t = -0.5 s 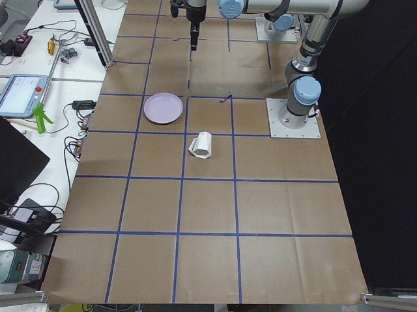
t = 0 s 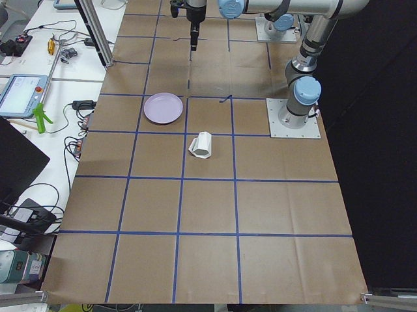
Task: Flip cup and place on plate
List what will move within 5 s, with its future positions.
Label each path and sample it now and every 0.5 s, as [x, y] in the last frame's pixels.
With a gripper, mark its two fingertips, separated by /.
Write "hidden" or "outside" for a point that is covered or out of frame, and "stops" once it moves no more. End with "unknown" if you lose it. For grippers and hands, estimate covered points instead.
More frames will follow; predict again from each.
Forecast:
white faceted cup: [201, 145] [201, 145] [201, 145] [201, 145] [201, 145] [201, 145] [201, 145] [201, 145] [201, 145] [201, 143] [194, 132]
black robot gripper: [194, 51]/[194, 47] [197, 63]/[197, 58] [201, 75]/[201, 70] [205, 102]/[206, 98] [205, 135]/[206, 130] [201, 159]/[202, 154] [200, 162]/[201, 160] [201, 157]/[201, 161] [201, 153]/[201, 160] [200, 149]/[200, 152] [191, 136]/[192, 138]

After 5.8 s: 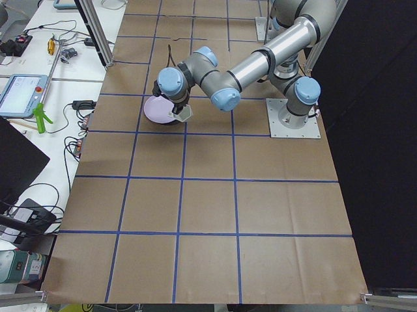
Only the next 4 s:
white faceted cup: [182, 113] [169, 105] [160, 99] [163, 101] stops
black robot gripper: [175, 112]/[177, 114] [166, 100]/[169, 100] [160, 91]/[163, 90] [163, 93]/[165, 92] [164, 94]/[167, 93] [164, 93]/[173, 86] [172, 77]/[178, 72] [182, 63]/[184, 60] [193, 54]/[194, 51]

